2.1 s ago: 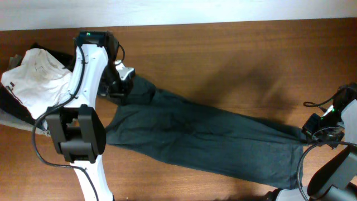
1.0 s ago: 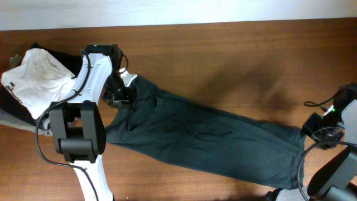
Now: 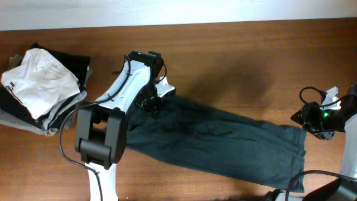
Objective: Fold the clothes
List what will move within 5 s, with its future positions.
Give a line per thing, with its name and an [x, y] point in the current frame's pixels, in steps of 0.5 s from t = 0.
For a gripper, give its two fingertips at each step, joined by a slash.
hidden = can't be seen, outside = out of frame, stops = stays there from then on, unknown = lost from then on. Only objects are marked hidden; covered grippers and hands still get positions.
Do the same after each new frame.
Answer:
robot's left gripper: [155, 118]/[155, 118] [147, 126]/[154, 129] [147, 117]/[159, 123] [146, 127]/[157, 132] [148, 133]/[152, 135] [148, 132]/[154, 135] [151, 129]/[151, 129] [166, 140]/[166, 140] [162, 139]/[167, 141] [128, 127]/[139, 129] [133, 135]/[133, 135]
robot's right gripper: [292, 117]/[303, 126] [296, 121]/[309, 132] [294, 123]/[307, 134] stops

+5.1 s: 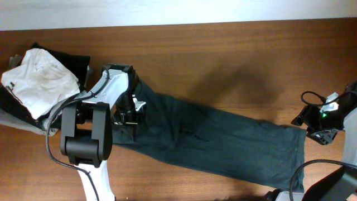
robot's left gripper: [133, 137]/[133, 137] [132, 122]/[132, 122] [130, 126]/[130, 126] [121, 107]/[139, 110] [127, 87]/[137, 88] [132, 94]/[132, 94] [120, 94]/[120, 94] stops
robot's right gripper: [292, 122]/[307, 134] [292, 121]/[307, 134] [292, 121]/[307, 133] [292, 121]/[307, 133] [292, 121]/[307, 133] [292, 121]/[307, 134] [300, 115]/[316, 127] [296, 127]/[306, 135] [301, 128]/[307, 133] [315, 129]/[315, 129] [296, 130]/[297, 131]

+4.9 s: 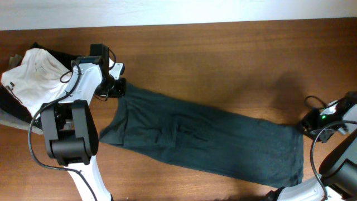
dark green shirt: [203, 137] [208, 136] [211, 135] [210, 135] [209, 134] [209, 133] [207, 118] [205, 107] [205, 107] [205, 107] [208, 108]
robot's left gripper: [119, 95]/[120, 95] [119, 95]/[119, 95] [126, 86]/[135, 86] [133, 90]/[133, 90] [119, 85]/[125, 85] [133, 85]/[134, 85] [144, 89]/[145, 90] [128, 78]/[139, 77] [117, 65]/[138, 65] [111, 66]/[135, 68] [109, 66]/[133, 68]
robot's right gripper: [296, 124]/[303, 132] [309, 124]/[309, 124] [308, 126]/[308, 126] [309, 127]/[309, 127] [306, 119]/[316, 131] [301, 120]/[305, 124] [287, 116]/[287, 116] [277, 91]/[281, 96] [301, 102]/[317, 115] [292, 115]/[300, 123] [289, 122]/[289, 122]

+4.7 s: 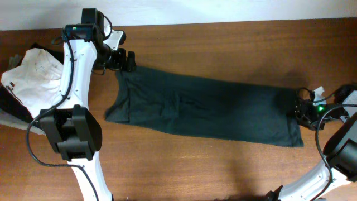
dark green shirt: [205, 107] [211, 108] [222, 106] [199, 105] [196, 104] stops
robot's right gripper: [286, 116]/[294, 123] [301, 121]/[301, 121] [295, 97]/[295, 97] [212, 92]/[216, 93] [230, 92]/[234, 93] [193, 114]/[193, 114] [229, 91]/[229, 91] [199, 78]/[199, 78] [212, 94]/[220, 95] [189, 116]/[199, 111] [190, 123]/[201, 116]

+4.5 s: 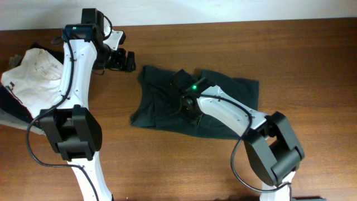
robot's left gripper: [109, 66]/[133, 68] [109, 66]/[133, 68] [109, 66]/[133, 68] [109, 66]/[133, 68] [109, 66]/[133, 68] [109, 66]/[133, 68] [109, 66]/[133, 68] [142, 50]/[164, 53] [187, 62]/[199, 70] [195, 79]/[198, 81] [177, 74]/[191, 81]
robot's right gripper: [189, 116]/[199, 111] [190, 123]/[201, 116] [193, 122]/[198, 119] [202, 117]/[202, 117] [177, 130]/[185, 123] [222, 98]/[237, 98] [249, 97]/[260, 102] [249, 97]/[260, 102] [248, 97]/[259, 102] [248, 96]/[258, 102] [247, 101]/[255, 106]

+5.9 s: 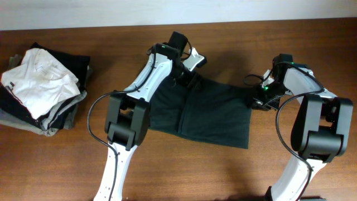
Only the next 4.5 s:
dark green shirt: [191, 108] [191, 108] [191, 108] [191, 108] [187, 106] [187, 106] [194, 107] [201, 109] stops
robot's left gripper: [191, 81]/[202, 88] [191, 77]/[203, 84] [195, 76]/[205, 83] [198, 81]/[198, 81] [184, 74]/[188, 76] [184, 73]/[191, 76] [181, 79]/[193, 84] [127, 79]/[145, 79] [148, 103]/[165, 104] [161, 111]/[161, 111]
robot's right gripper: [249, 106]/[253, 108] [249, 106]/[253, 109] [249, 107]/[253, 109] [249, 107]/[253, 109] [246, 104]/[255, 109] [239, 117]/[241, 118] [246, 124]/[248, 125] [266, 105]/[275, 111] stops

